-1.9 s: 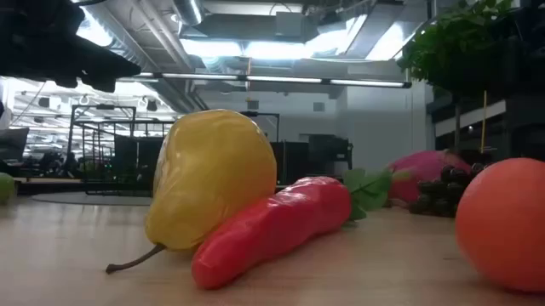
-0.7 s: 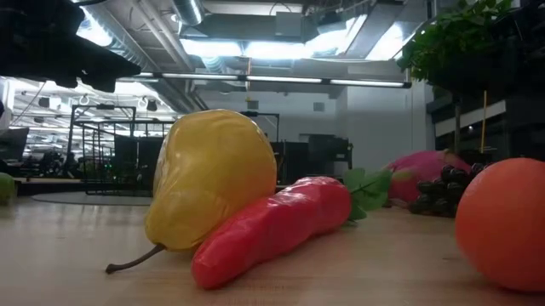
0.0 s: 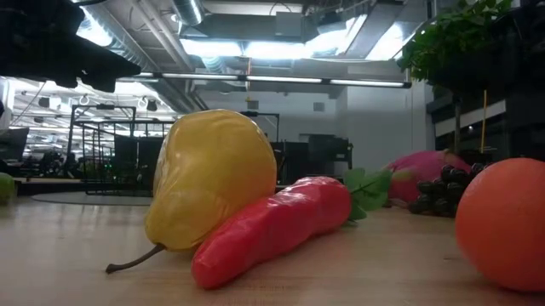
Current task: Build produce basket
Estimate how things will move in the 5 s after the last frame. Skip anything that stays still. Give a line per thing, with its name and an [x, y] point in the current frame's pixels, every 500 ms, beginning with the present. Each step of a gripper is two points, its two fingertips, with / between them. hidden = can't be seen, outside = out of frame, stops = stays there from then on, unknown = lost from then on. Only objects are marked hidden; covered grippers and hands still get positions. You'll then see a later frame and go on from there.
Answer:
robot's left gripper: [140, 68]/[126, 62] [140, 68]/[126, 62] [140, 67]/[127, 61] [143, 67]/[133, 69] [142, 70]/[131, 64] [143, 66]/[133, 57] [143, 69]/[133, 55] [143, 70]/[134, 54] [144, 68]/[135, 55] [146, 49]/[137, 35] [146, 52]/[139, 34]
robot's right gripper: [441, 70]/[428, 78] [441, 67]/[429, 81] [442, 71]/[429, 85] [445, 71]/[431, 84] [445, 72]/[431, 83] [445, 72]/[431, 83] [445, 72]/[431, 84] [449, 70]/[434, 84] [449, 69]/[434, 85] [471, 13]/[450, 36] [481, 87]/[468, 105]

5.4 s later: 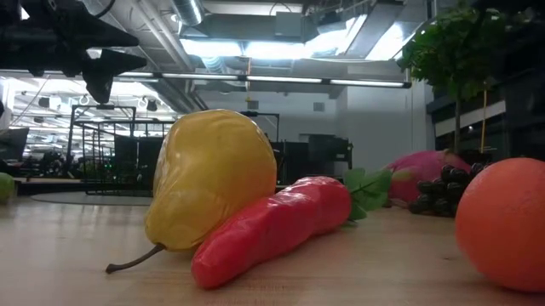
robot's left gripper: [146, 59]/[139, 41] [146, 59]/[139, 42] [146, 59]/[139, 42] [148, 49]/[139, 29] outside [262, 82]/[258, 85] [245, 133]/[237, 140] [235, 145]/[223, 152] [240, 172]/[230, 181] [264, 153]/[263, 156] [276, 140]/[276, 141]

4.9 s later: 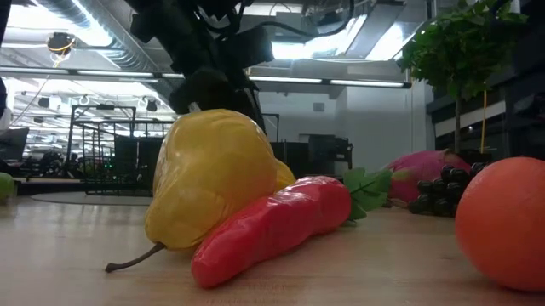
yellow lemon: [267, 181] [267, 181] [267, 181] [267, 181] [268, 181] [269, 179] [270, 172] [263, 133] [256, 94] [224, 118] [184, 164]
robot's left gripper: [269, 147]/[269, 148] [289, 123]/[290, 124] [284, 116]/[288, 121] [283, 119]/[290, 124] [268, 146]/[269, 149] [265, 171]/[263, 175] [263, 173]/[263, 177] [274, 165]/[274, 165] [276, 70]/[276, 70] [228, 88]/[230, 91] [227, 90]/[234, 99]

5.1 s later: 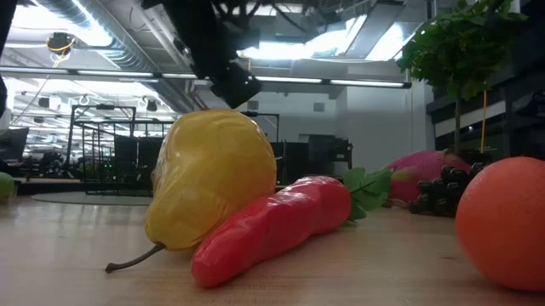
yellow pear: [211, 180] [211, 180] [211, 180] [192, 176] [120, 171] [23, 171] [73, 174] [105, 176] [112, 177] [114, 177] [107, 177]
red carrot with green leaves: [283, 224] [283, 224] [283, 224] [278, 194] [248, 168] [197, 177] [214, 189] [223, 197] [227, 197] [245, 185] [247, 91]
robot's left gripper: [233, 87]/[241, 96] [327, 80]/[335, 73] [341, 120]/[353, 106] [324, 186]/[341, 176] [295, 201]/[309, 199] [280, 196]/[291, 199] [281, 148]/[290, 148] [277, 190]/[285, 194] [267, 222]/[273, 228] [297, 208]/[298, 209] [315, 73]/[315, 73]

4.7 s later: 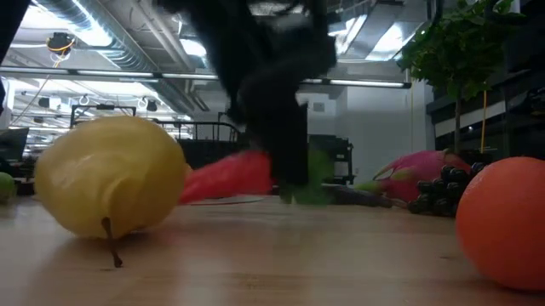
red carrot with green leaves: [250, 177] [245, 33] [189, 49] [158, 93] [143, 116] hidden hidden hidden hidden hidden hidden
robot's left gripper: [310, 176]/[310, 176] [295, 31]/[295, 31] [228, 69]/[228, 69] [193, 110]/[193, 111] [197, 107]/[197, 116] [187, 110]/[187, 118] [217, 78]/[222, 86] [281, 62]/[290, 66] [264, 80]/[271, 81] [204, 79]/[210, 85] [330, 121]/[337, 118]

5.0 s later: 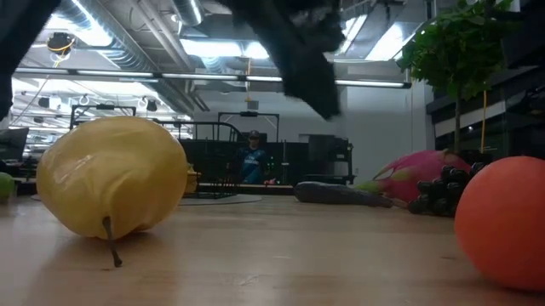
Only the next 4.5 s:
dark purple eggplant: [341, 195] [341, 195] [335, 195] [294, 125] [209, 69] [180, 123] hidden hidden hidden hidden
robot's left gripper: [330, 121]/[337, 118] [329, 183]/[332, 188] [314, 209]/[321, 213] [289, 122]/[295, 127] [205, 71]/[206, 76] [187, 87]/[186, 95] [189, 89]/[187, 99] [176, 88]/[180, 93] [160, 27]/[167, 29] [143, 85]/[146, 77]

